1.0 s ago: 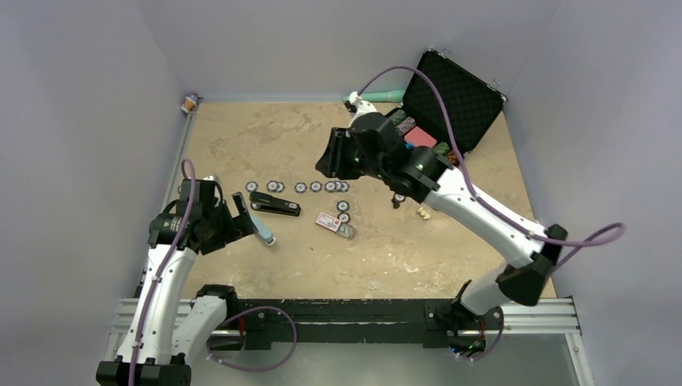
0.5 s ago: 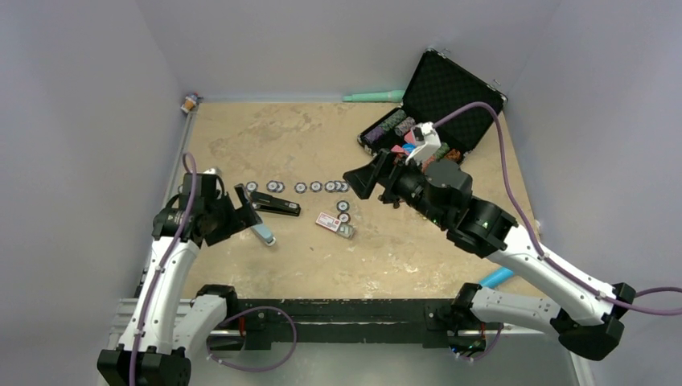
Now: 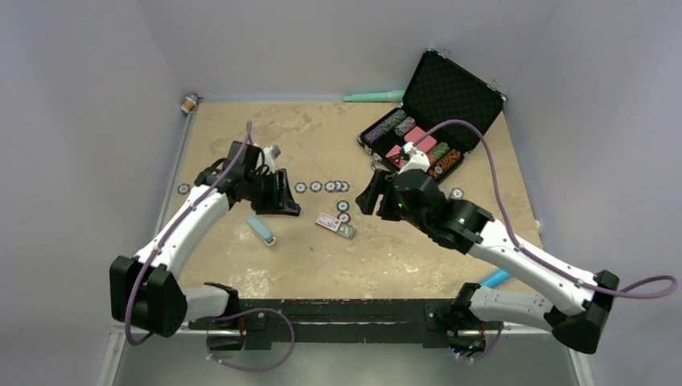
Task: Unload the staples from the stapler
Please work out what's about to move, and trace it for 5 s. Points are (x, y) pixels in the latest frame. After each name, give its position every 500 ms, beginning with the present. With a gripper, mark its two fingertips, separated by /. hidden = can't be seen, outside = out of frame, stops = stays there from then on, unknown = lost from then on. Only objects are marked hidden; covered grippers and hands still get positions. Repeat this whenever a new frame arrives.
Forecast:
robot's left gripper: (283, 212)/(297, 209) (303, 200)/(309, 199) (309, 207)/(315, 208) (311, 211)/(316, 211) (308, 216)/(312, 217) (314, 219)/(317, 219) (318, 220)/(321, 221) stops
robot's right gripper: (358, 199)/(380, 202) (362, 227)/(377, 229) (359, 242)/(367, 243) (360, 238)/(366, 239) (357, 234)/(363, 235) (355, 234)/(360, 234) (353, 233)/(358, 233) (352, 232)/(356, 232) (350, 230)/(353, 230) stops

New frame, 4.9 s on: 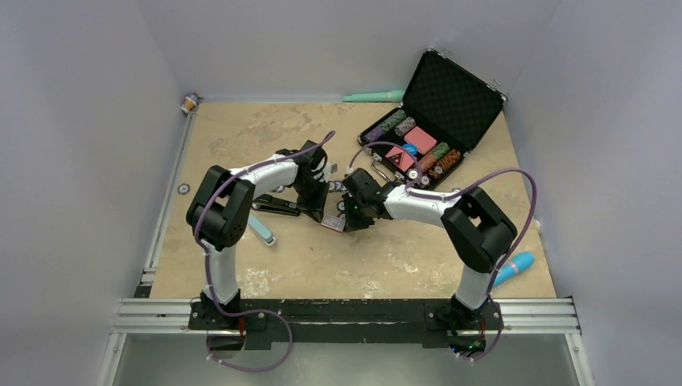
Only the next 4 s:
robot's left gripper: (320, 221)/(322, 221) (320, 221)/(322, 221) (317, 233)/(320, 233) (306, 241)/(311, 241) (272, 234)/(301, 237) (244, 242)/(275, 245) (232, 238)/(263, 240) stops
robot's right gripper: (346, 229)/(348, 229) (346, 229)/(348, 229) (347, 225)/(351, 224) (347, 218)/(353, 217) (332, 200)/(354, 197) (347, 183)/(369, 179) (405, 182)/(423, 183) (434, 207)/(443, 214) (441, 216)/(448, 225)

